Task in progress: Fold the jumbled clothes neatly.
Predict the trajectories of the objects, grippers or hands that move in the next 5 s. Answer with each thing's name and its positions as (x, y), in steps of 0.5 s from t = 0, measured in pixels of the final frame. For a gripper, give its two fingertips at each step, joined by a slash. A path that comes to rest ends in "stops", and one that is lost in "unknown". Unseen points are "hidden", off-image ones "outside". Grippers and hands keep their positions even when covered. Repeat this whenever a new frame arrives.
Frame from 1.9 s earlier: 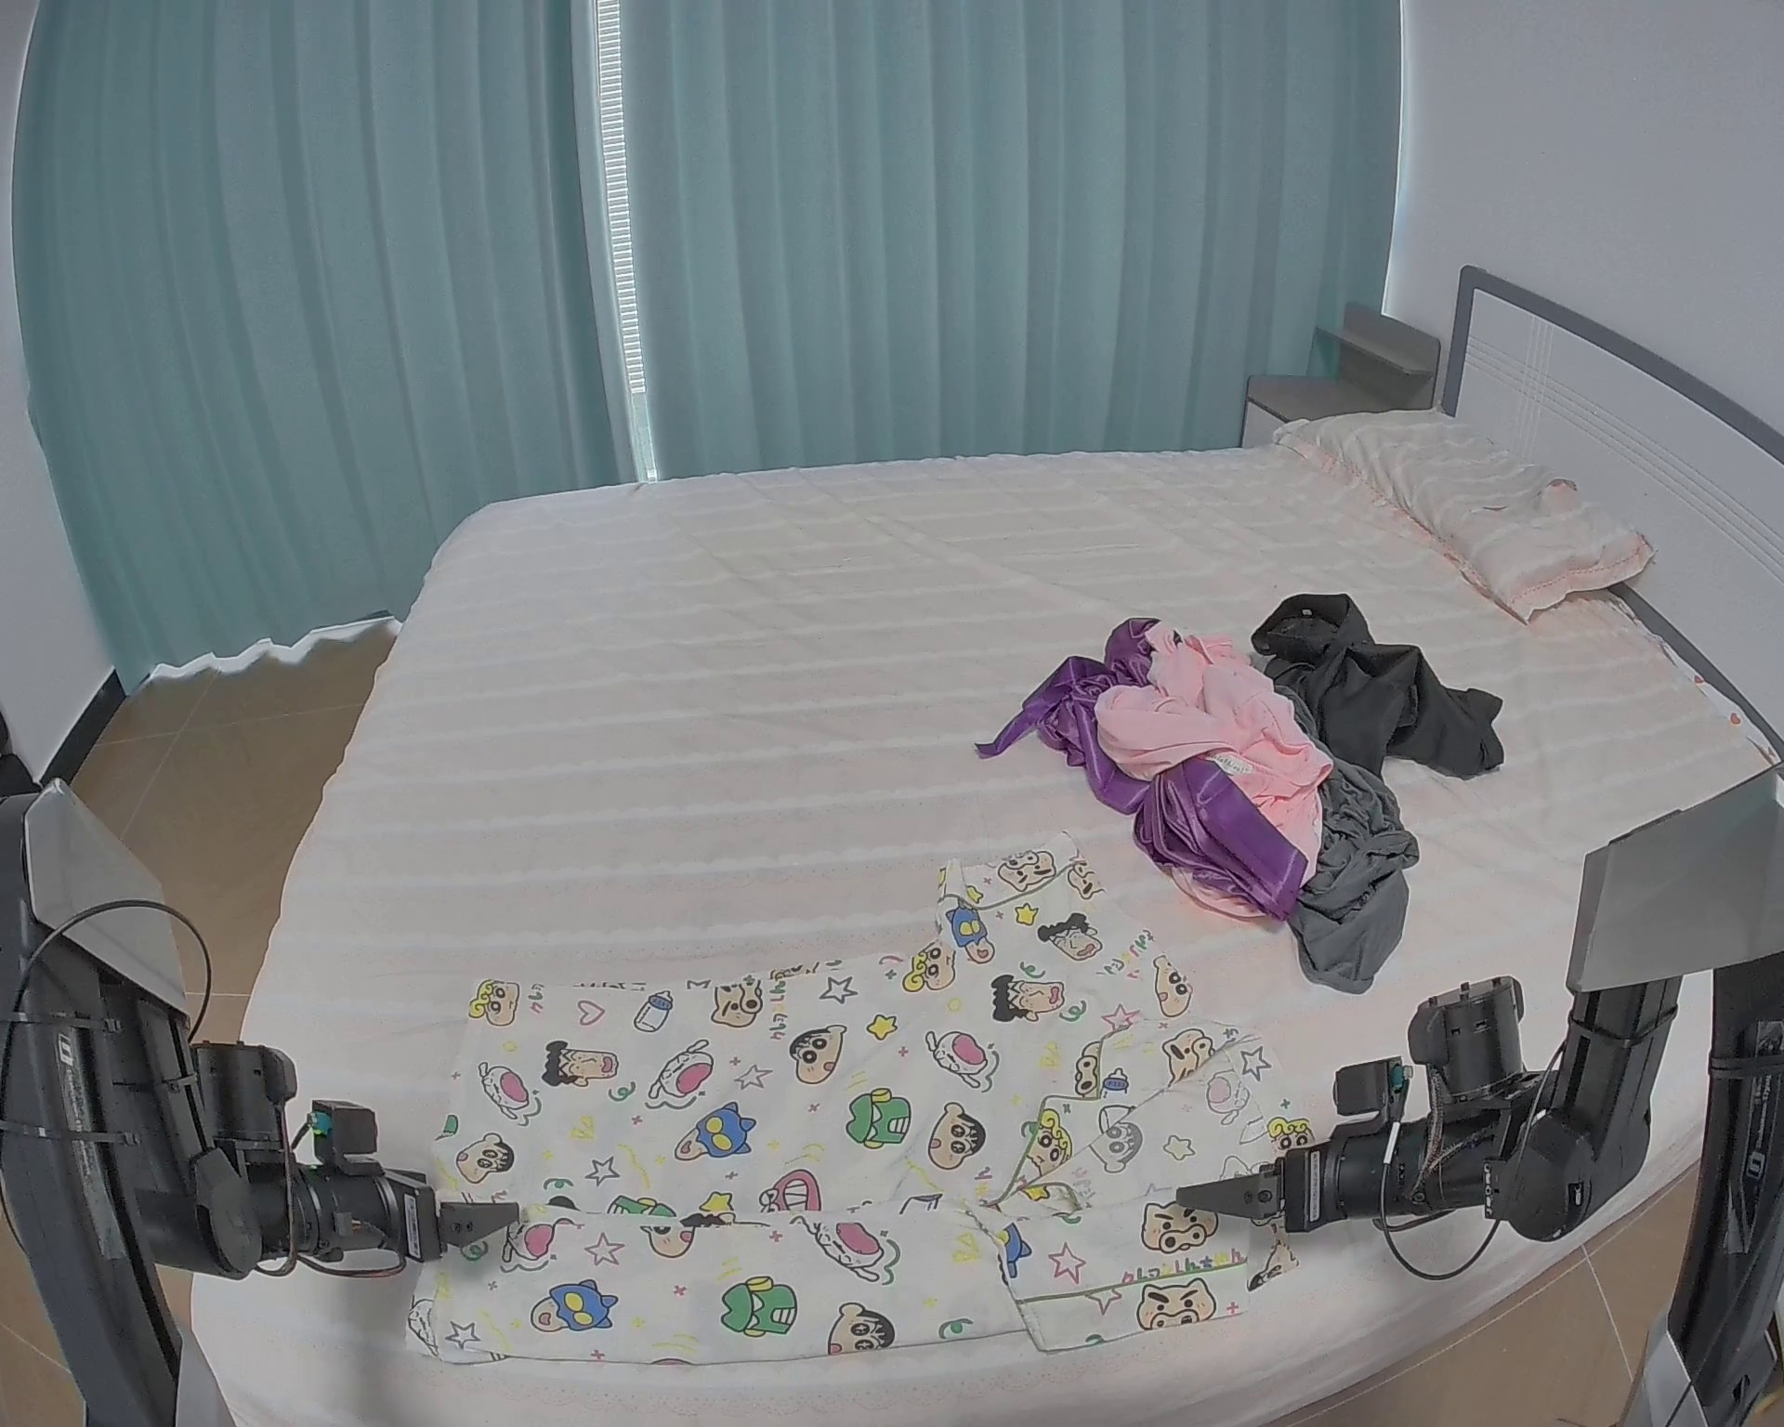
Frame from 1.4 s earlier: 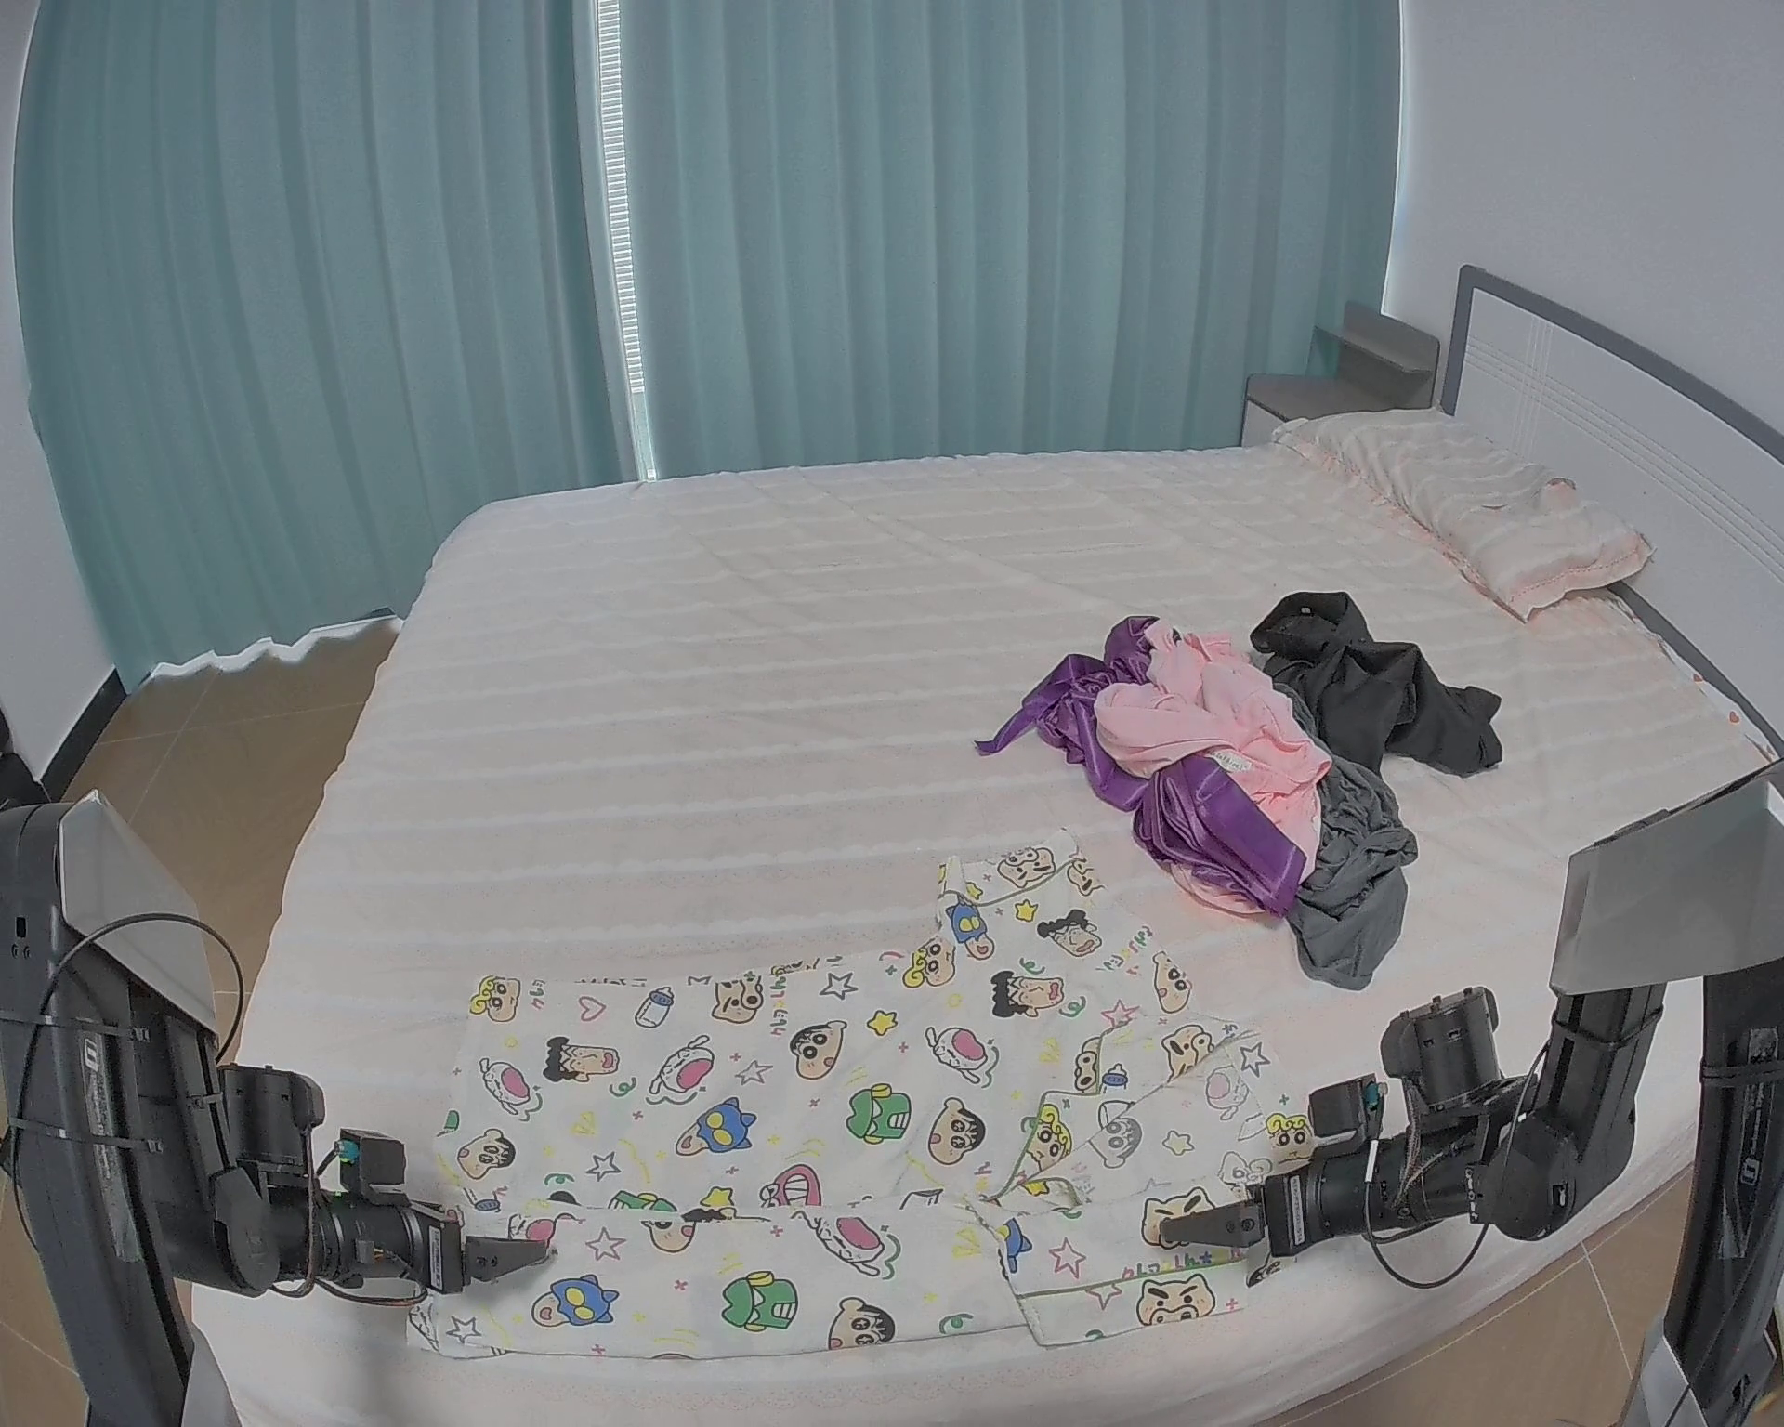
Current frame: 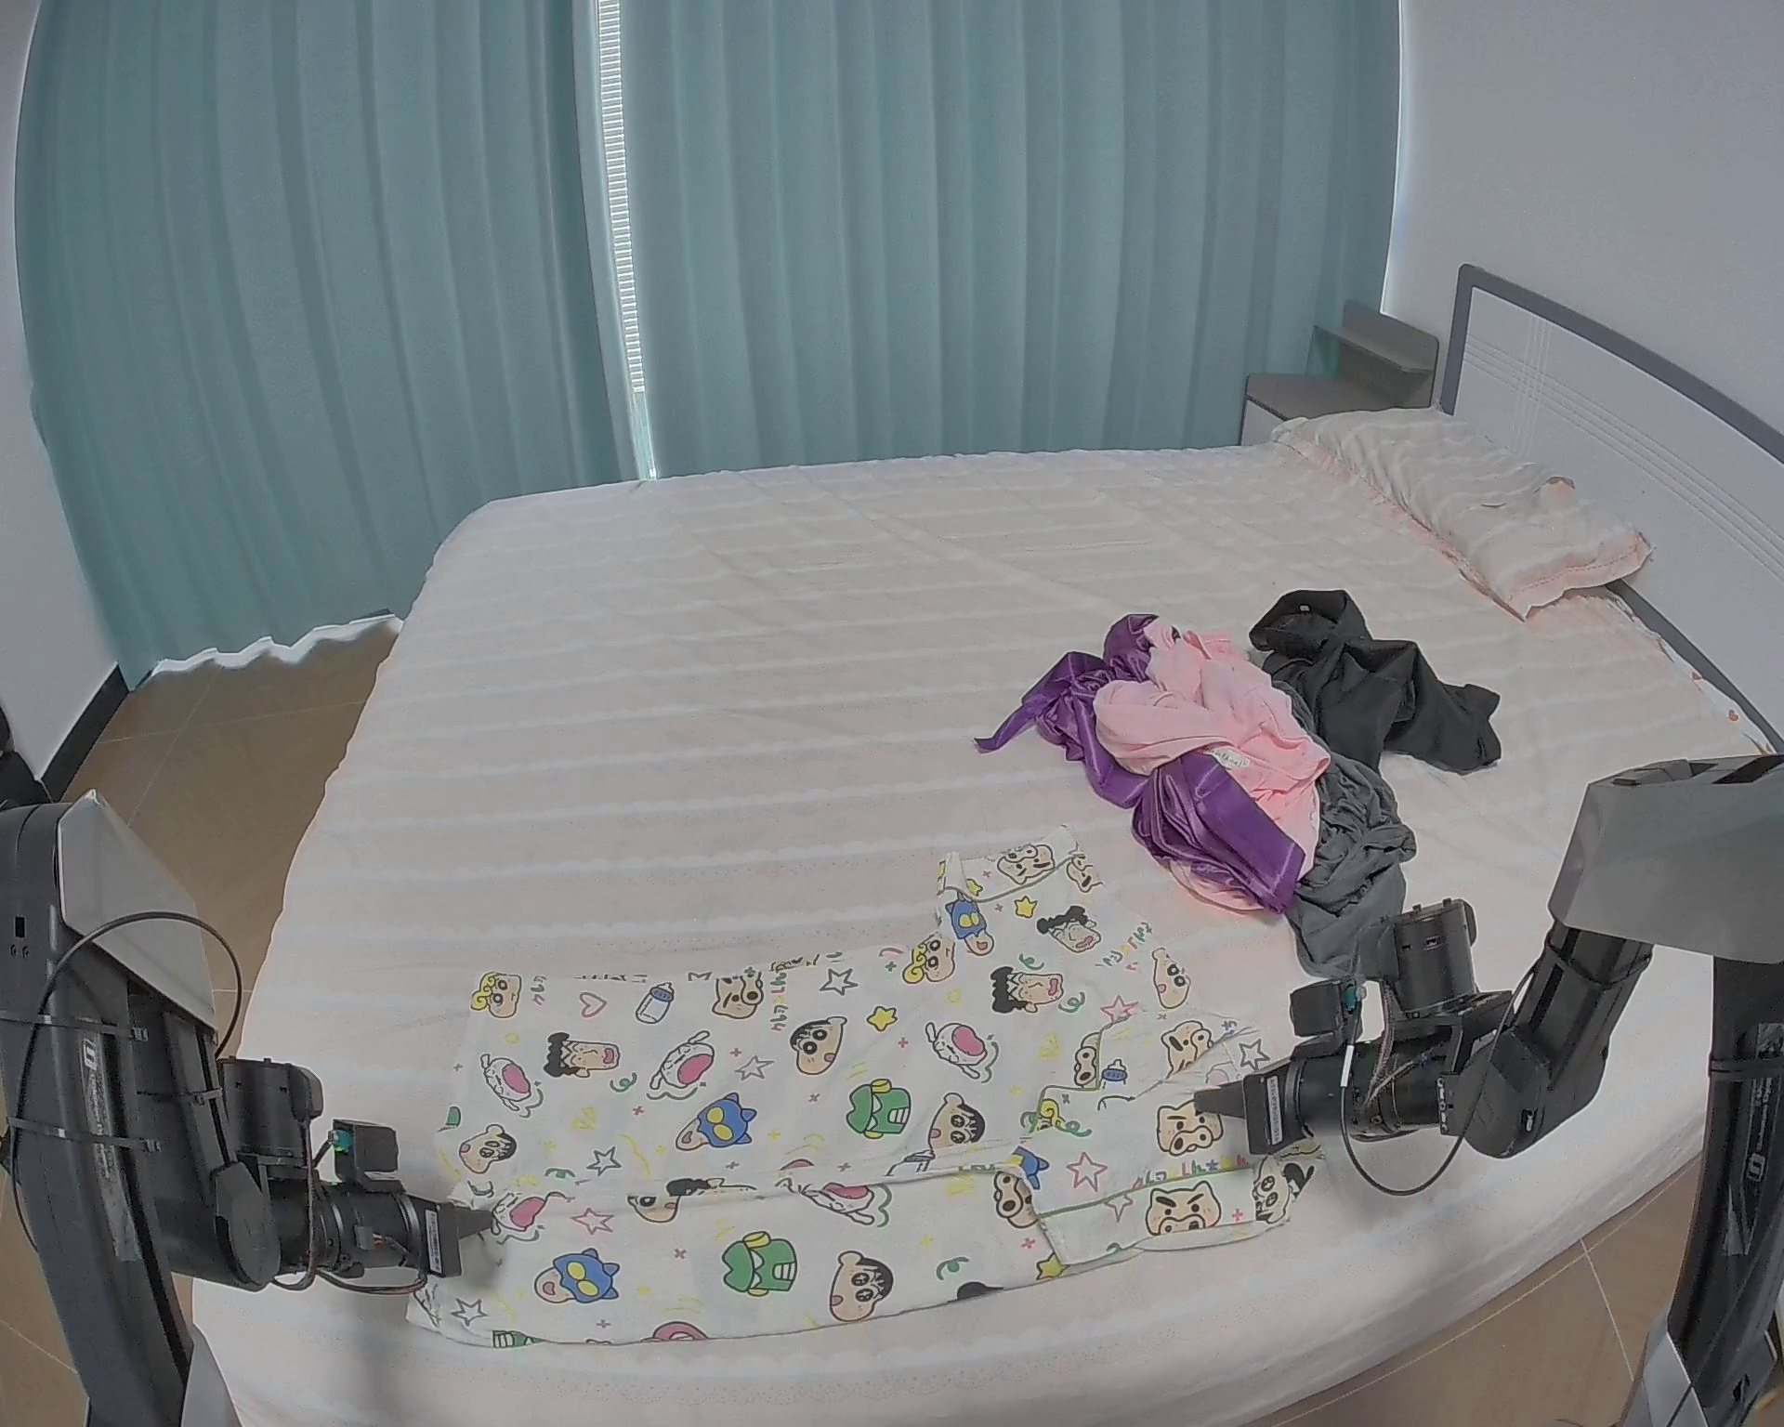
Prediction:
white cartoon-print pajama shirt: (867, 1115) (867, 1109) (867, 1109) (867, 1109) (867, 1168) stops
robot's left gripper: (478, 1214)/(482, 1215) (494, 1198)/(503, 1199) (431, 1152)/(527, 1147) (418, 1097)/(503, 1064) (410, 1084)/(496, 1051) (422, 1057)/(505, 1025) (451, 1032)/(538, 1013) (475, 1050)/(538, 1039) (494, 1034)/(498, 1033) (492, 1018)/(497, 1017) (500, 1015)/(504, 1014)
robot's right gripper: (1202, 1094)/(1207, 1092) (1195, 1104)/(1200, 1102) (1157, 1104)/(1244, 1079) (1168, 985)/(1251, 1017) (1172, 982)/(1254, 1019) (1168, 982)/(1251, 1018) (1160, 985)/(1246, 1018) (1139, 961)/(1229, 995) (1093, 904)/(1184, 944) (1059, 896)/(1152, 934) (1037, 972)/(1134, 1002)

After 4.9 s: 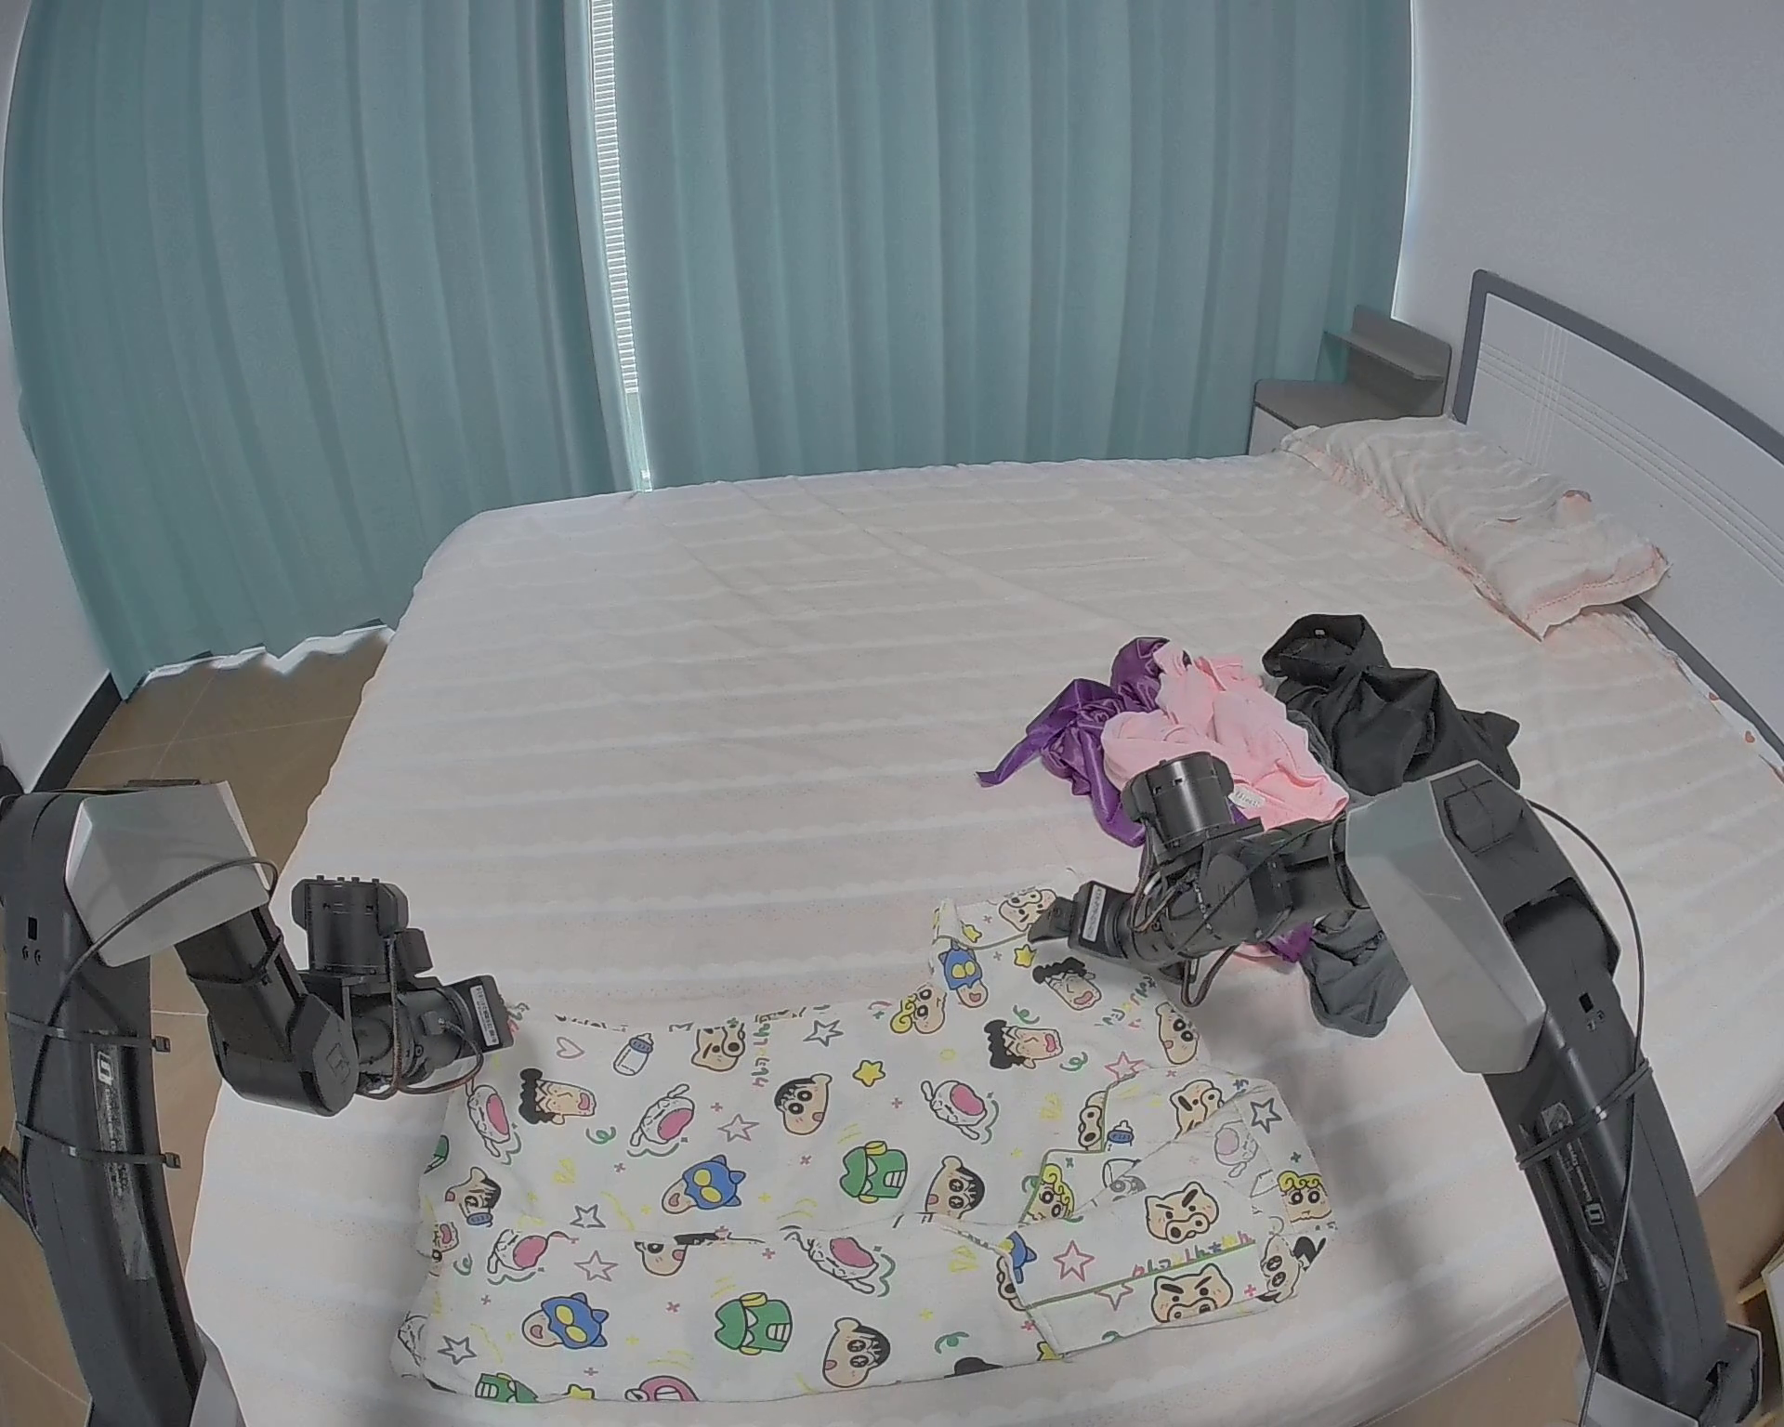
white cartoon-print pajama shirt: (861, 1165) (861, 1165) (861, 1165) (861, 1164) (860, 1159) (855, 1158) (849, 1157) (845, 1161) (848, 1183) (852, 1206) (862, 1232)
robot's left gripper: (499, 1015)/(503, 1014) (495, 1012)/(499, 1011) (492, 1013)/(496, 1011) (490, 1013)/(494, 1012) (480, 1008)/(485, 1007) (470, 993)/(474, 991) (463, 972)/(467, 971) (465, 987)/(469, 986) (442, 1005)/(446, 1004) (441, 1065)/(445, 1064) (452, 1145)/(457, 1145)
robot's right gripper: (1038, 948)/(1134, 981) (1039, 995)/(1133, 1023) (1047, 975)/(1135, 1012) (1092, 947)/(1094, 948) (1111, 942)/(1114, 943) (1115, 927)/(1117, 928) (1121, 910)/(1123, 912) (1124, 919)/(1126, 920) (1146, 958)/(1148, 959) (1170, 1025)/(1172, 1025) (1200, 1119)/(1202, 1119)

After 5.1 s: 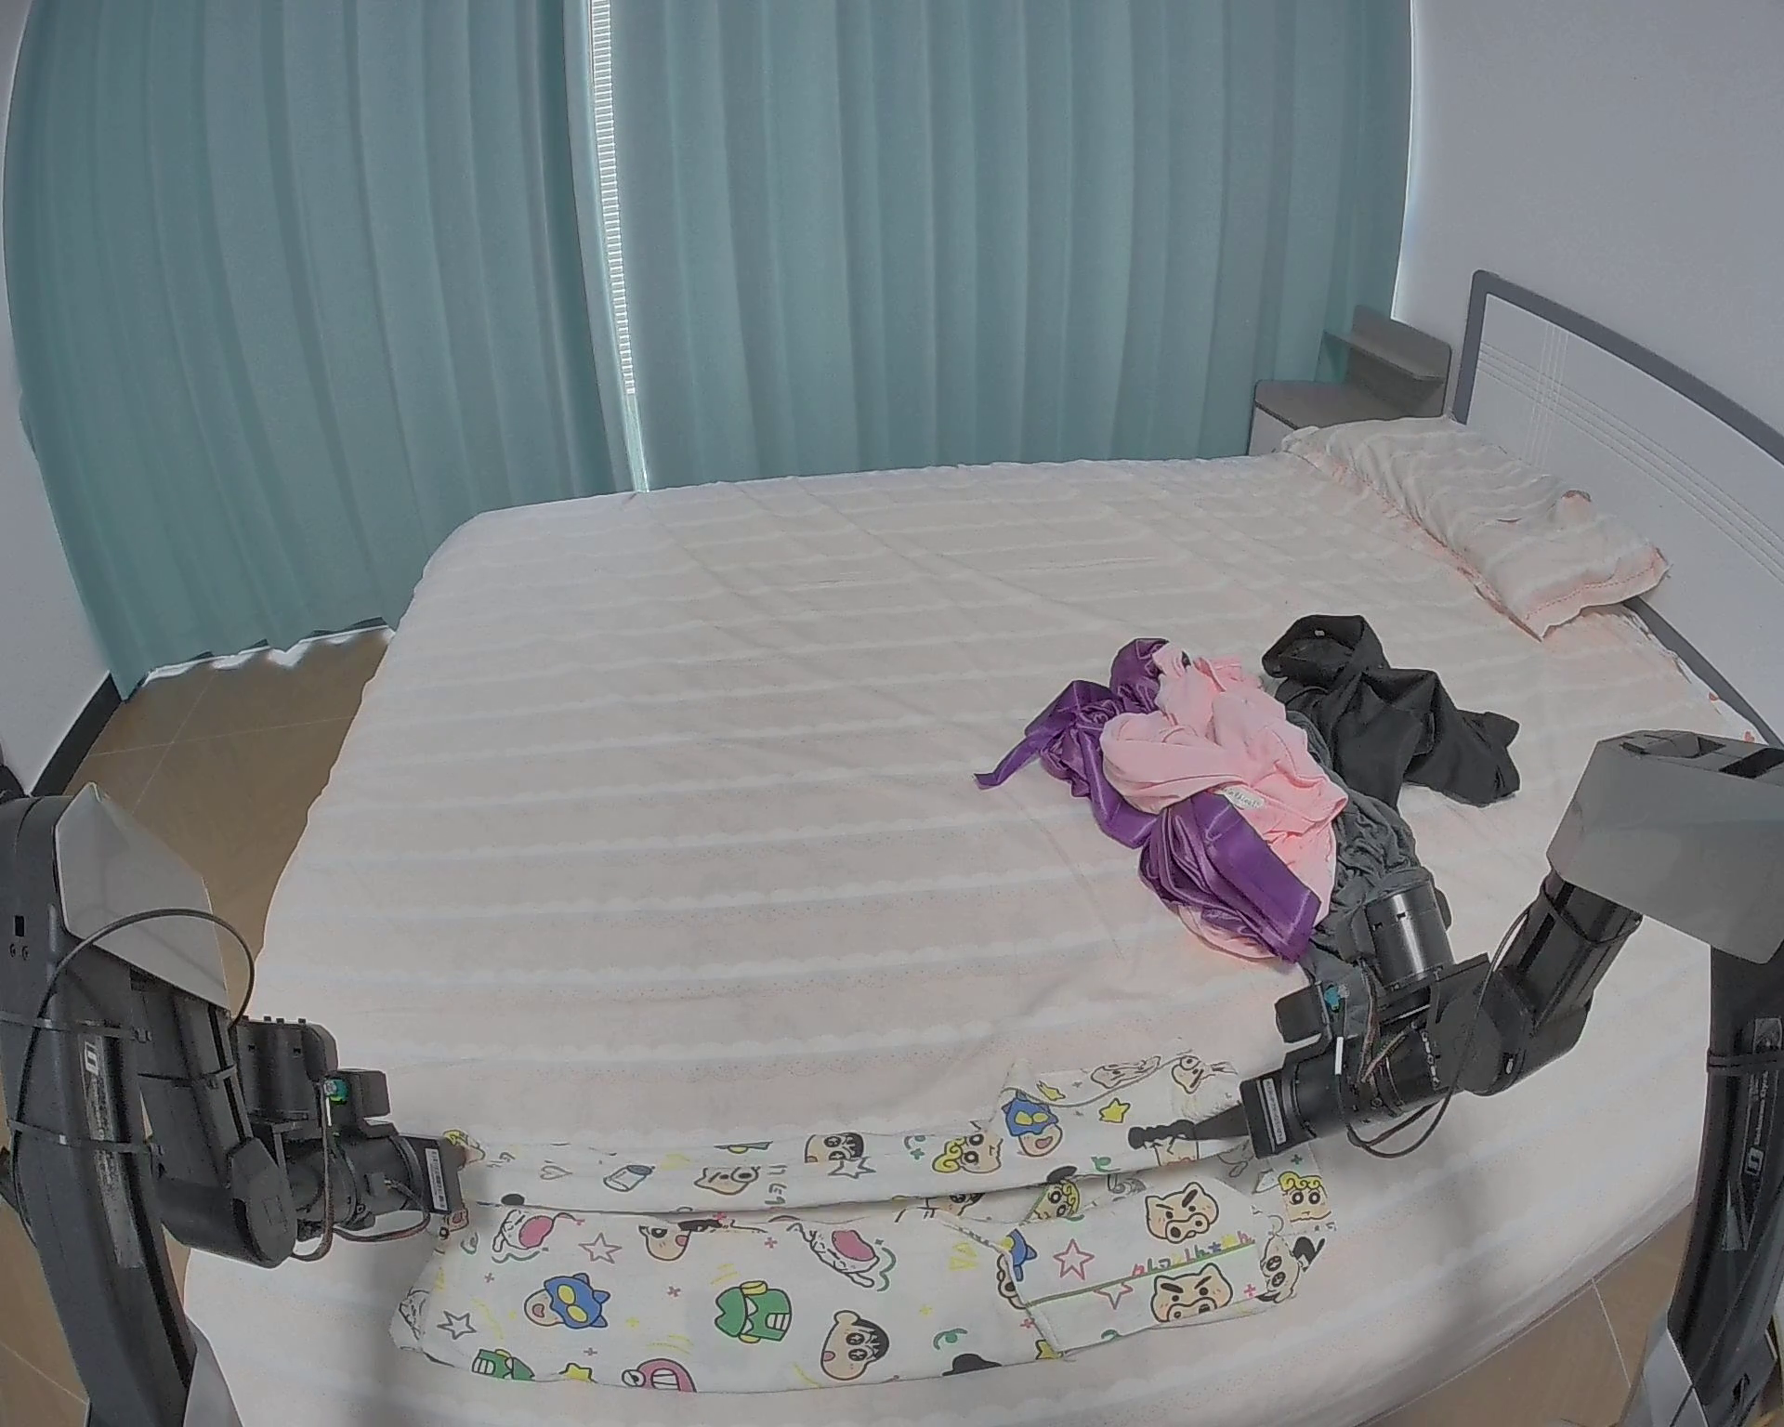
robot's left gripper: (455, 1156)/(459, 1157) (459, 1190)/(466, 1191) (392, 1198)/(489, 1209) (366, 1173)/(419, 1104) (360, 1097)/(382, 995) (363, 1103)/(397, 1010) (366, 1107)/(401, 1015) (368, 1102)/(404, 1010) (398, 1126)/(471, 1060) (421, 1169)/(517, 1138) (453, 1153)/(458, 1152)
robot's right gripper: (1206, 1130)/(1208, 1129) (1212, 1164)/(1214, 1163) (1201, 1173)/(1289, 1131) (1159, 1054)/(1253, 1070) (1032, 1053)/(1130, 1089) (1065, 1094)/(1169, 1123) (1049, 1013)/(1155, 1049) (914, 1092)/(1031, 1116) (1026, 1008)/(1127, 1062) (1058, 1037)/(1153, 1092) (1057, 1048)/(1153, 1101)

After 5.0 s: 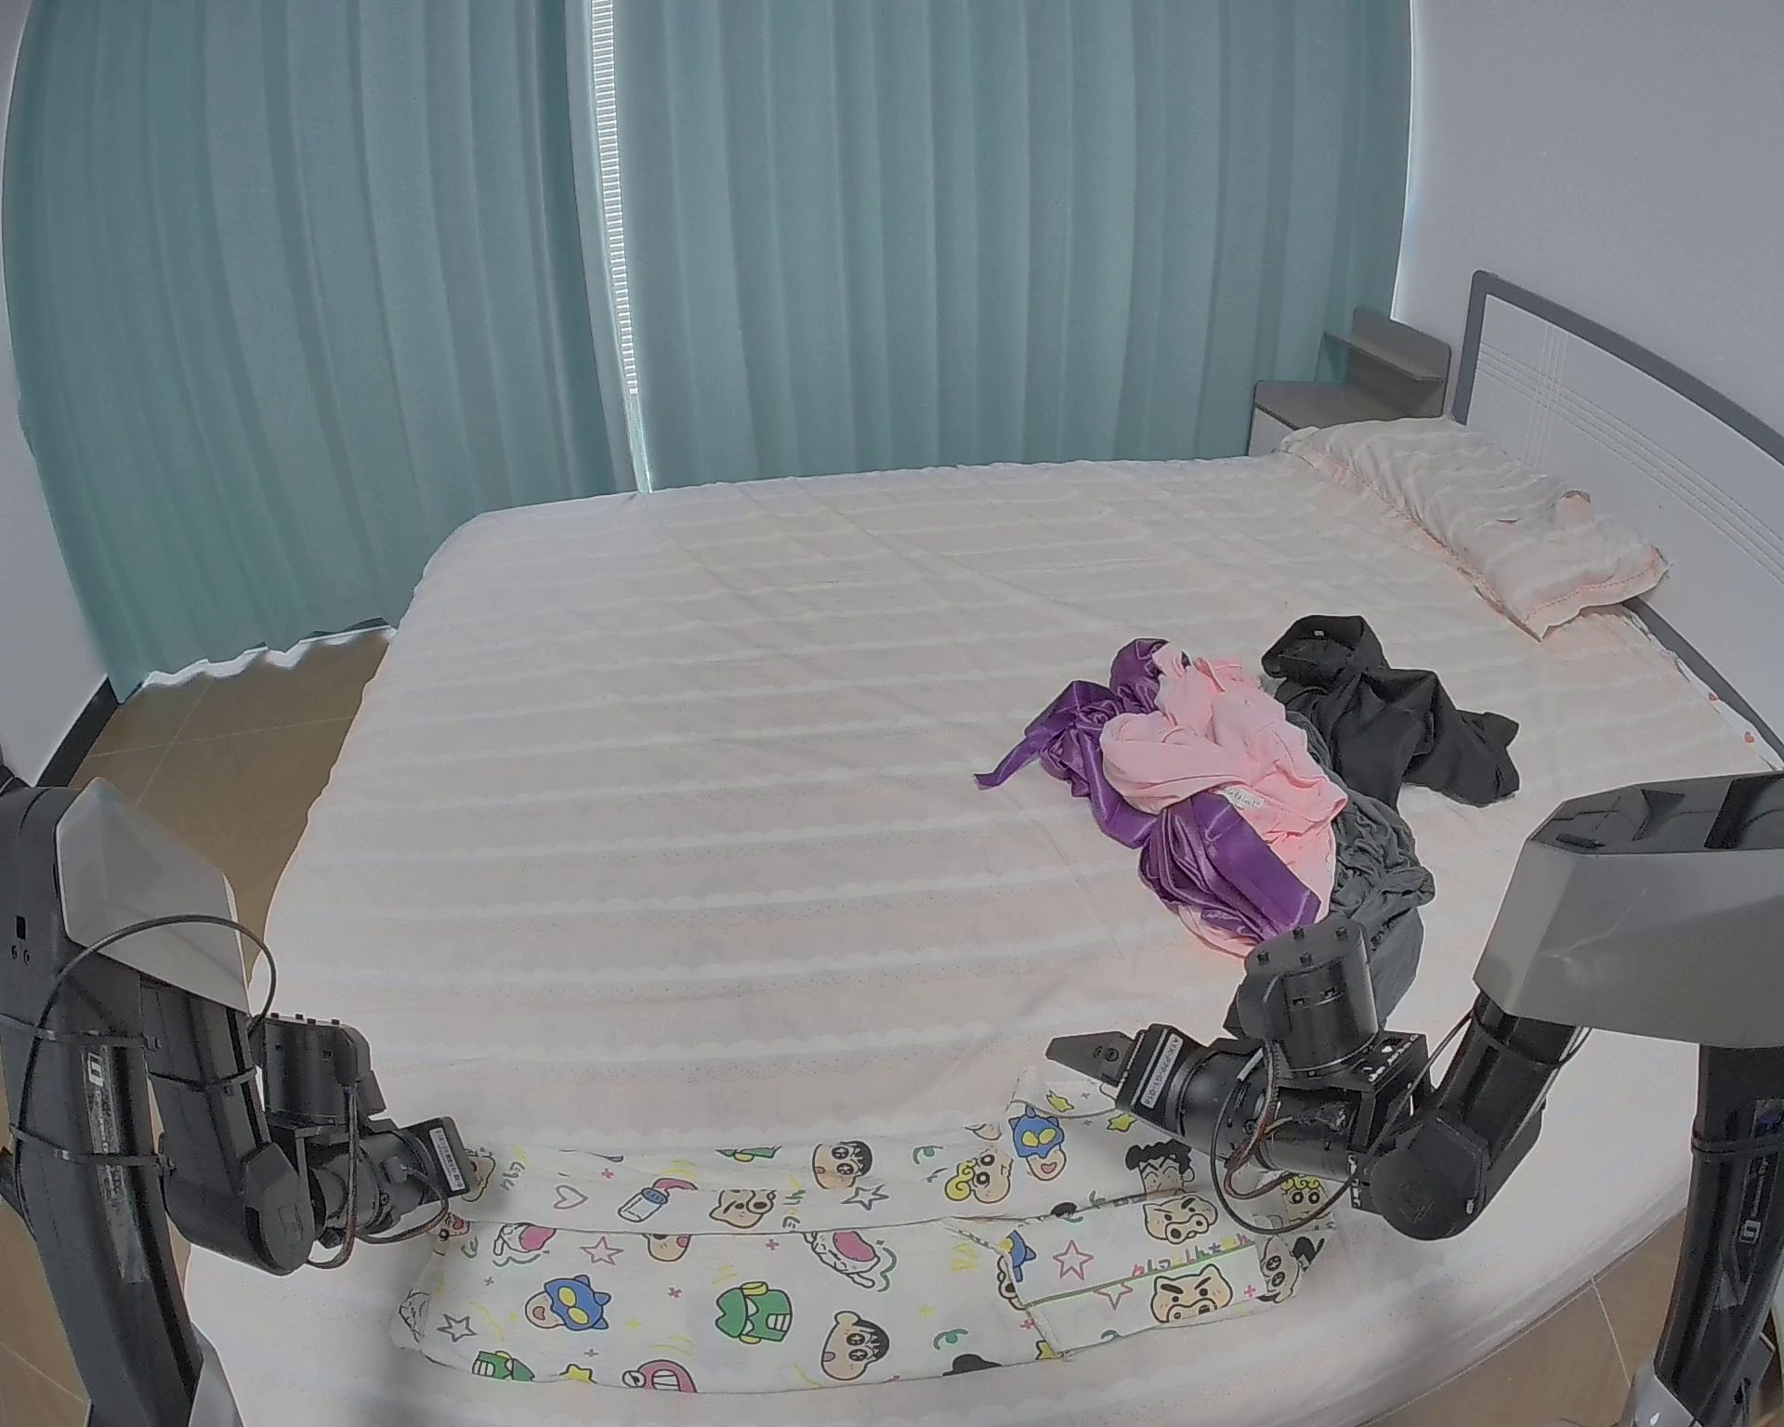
white cartoon-print pajama shirt: (864, 1240) (852, 1230) (840, 1220) (830, 1212) (828, 1210) (836, 1221) (844, 1226) (852, 1231) stops
robot's left gripper: (453, 1153)/(458, 1152) (446, 1069)/(450, 1067) (453, 993)/(457, 992) (472, 957)/(477, 956) (463, 974)/(468, 973) (433, 1036)/(437, 1035) (425, 1135)/(429, 1136) (421, 1197)/(425, 1199) (382, 1217)/(477, 1248) (368, 1194)/(464, 1195) (406, 1215)/(516, 1221)
robot's right gripper: (1057, 1048)/(1153, 1101) (1038, 1052)/(1132, 1105) (1023, 1078)/(1123, 1118) (1046, 1125)/(1161, 1140) (1041, 1109)/(1156, 1126) (1051, 1132)/(1169, 1146) (1058, 1145)/(1179, 1154) (1072, 1158)/(1197, 1156) (1083, 1149)/(1208, 1155) (1124, 1084)/(1238, 1114) (1155, 1111)/(1258, 1145)

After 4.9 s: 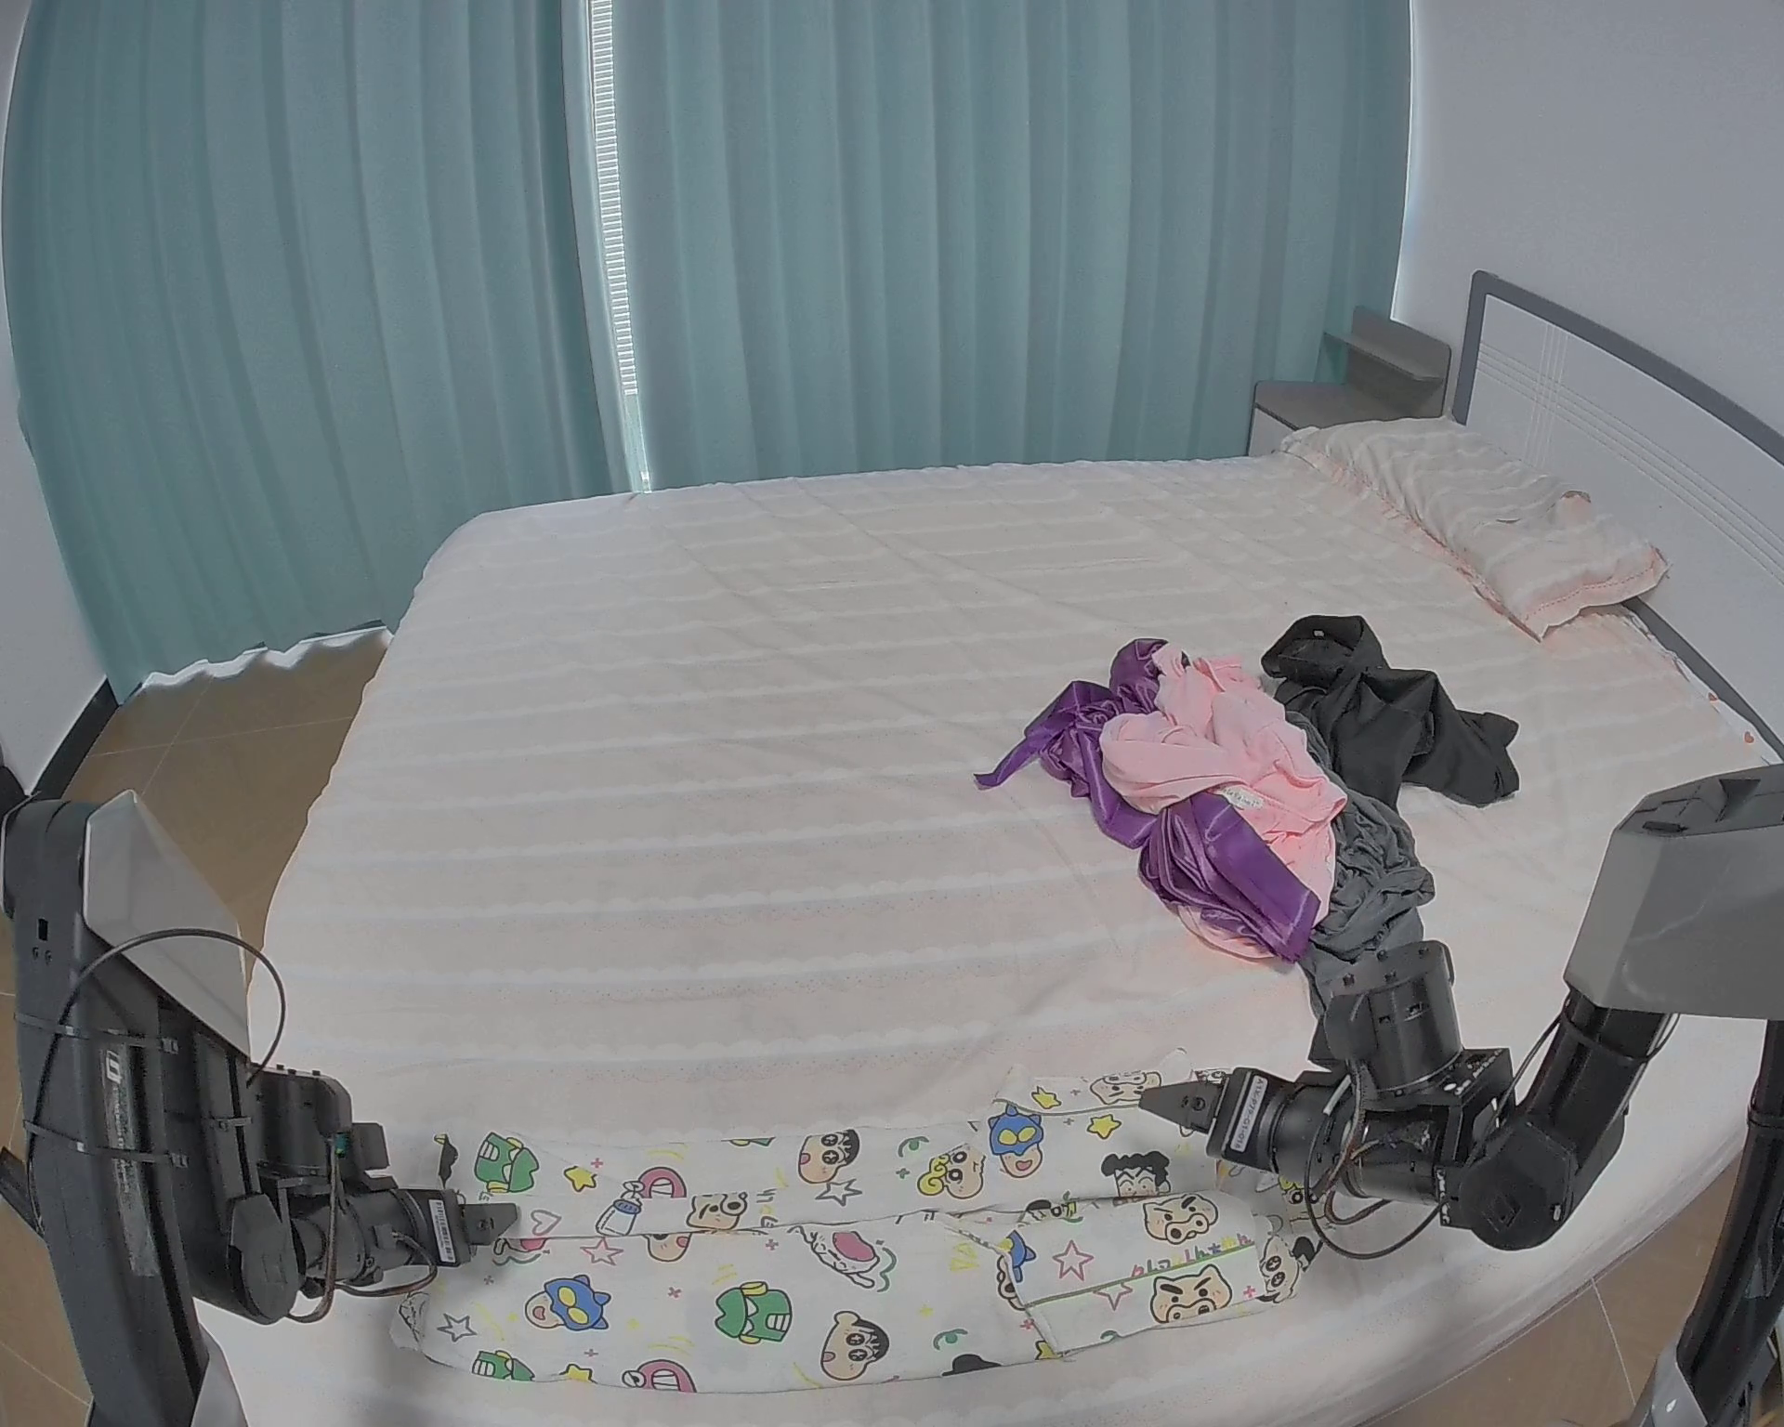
white cartoon-print pajama shirt: (859, 1235) (859, 1235) (852, 1236) (812, 1232) (753, 1223) (597, 1196) (527, 1179) (561, 1180) (623, 1198) (652, 1207) (662, 1207)
robot's left gripper: (401, 1211)/(509, 1215) (412, 1226)/(525, 1245) (473, 1249)/(484, 1251) (437, 1220)/(445, 1222) (333, 1167)/(340, 1167) (189, 1072)/(195, 1071) (155, 1017)/(161, 1017) (327, 994)/(336, 993) (567, 1075)/(577, 1075) (698, 1139)/(708, 1139) (685, 1167)/(831, 1152)
robot's right gripper: (1152, 1103)/(1255, 1138) (1162, 1132)/(1265, 1163) (1170, 1134)/(1273, 1166) (1193, 1111)/(1288, 1150) (1194, 1104)/(1287, 1144) (1193, 1110)/(1286, 1150) stops

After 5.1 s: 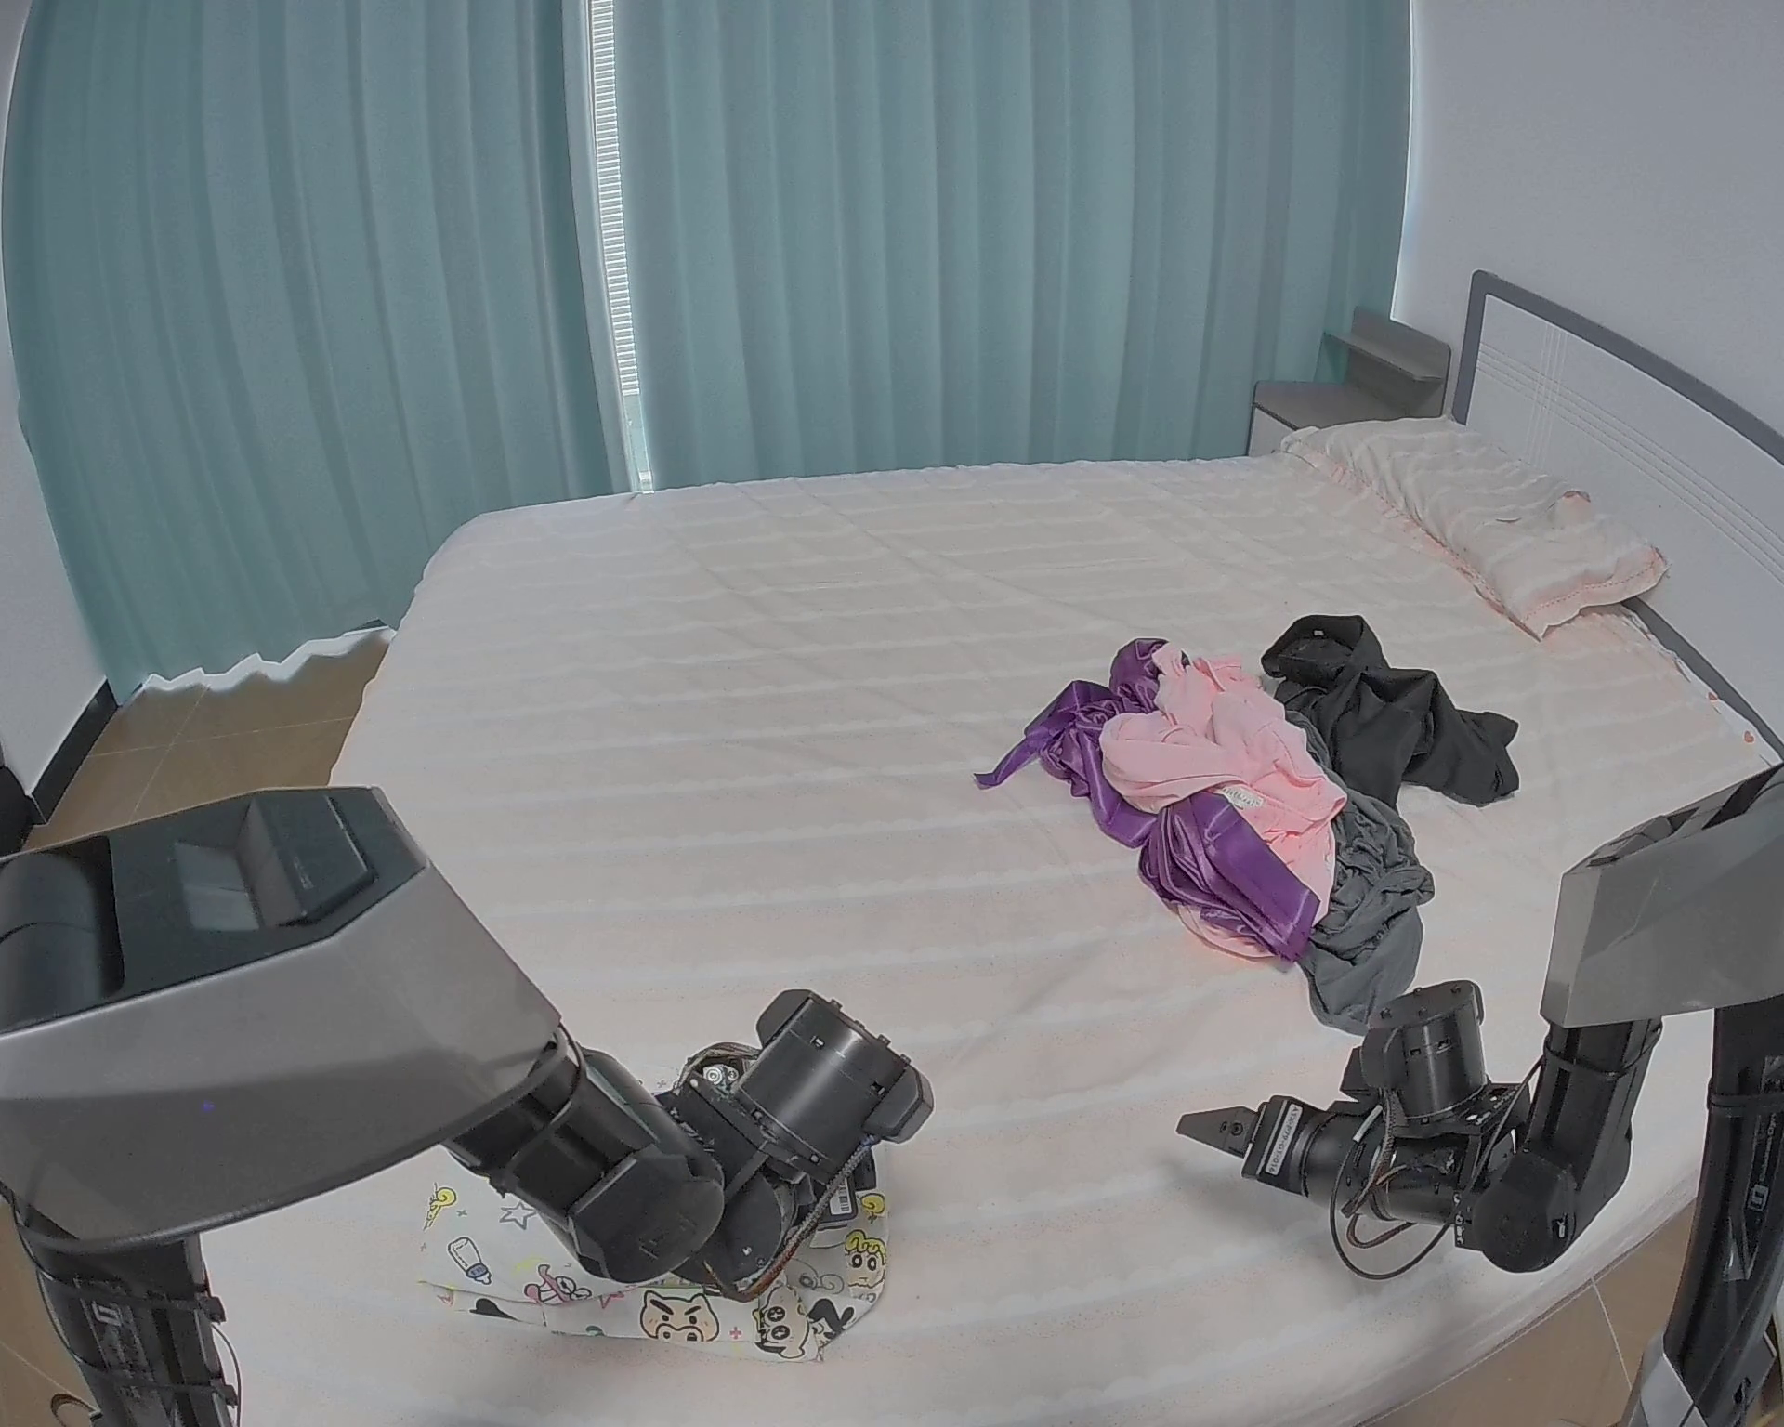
white cartoon-print pajama shirt: (663, 1207) (669, 1180) (674, 1154) (666, 1139) (735, 1139) (763, 1147) (775, 1155) (778, 1157) stops
robot's left gripper: (683, 1173)/(840, 1158) (667, 1168)/(832, 1125) (607, 1167)/(755, 1098) (578, 1120)/(697, 1029) (536, 1094)/(634, 993) (536, 1112)/(626, 1011) (539, 1125)/(630, 1026) (537, 1131)/(629, 1033) (538, 1141)/(631, 1045) (543, 1157)/(638, 1065) (545, 1162)/(640, 1070)
robot's right gripper: (1186, 1122)/(1281, 1159) (1184, 1125)/(1279, 1162) (1180, 1125)/(1276, 1161) (1141, 1071)/(1236, 1107) (991, 989)/(1102, 1022) (804, 1054)/(930, 1029) (757, 1111)/(876, 1067) (831, 1103)/(838, 1100) (918, 1165)/(923, 1162) (971, 1236)/(976, 1234) (922, 1251)/(1044, 1206)

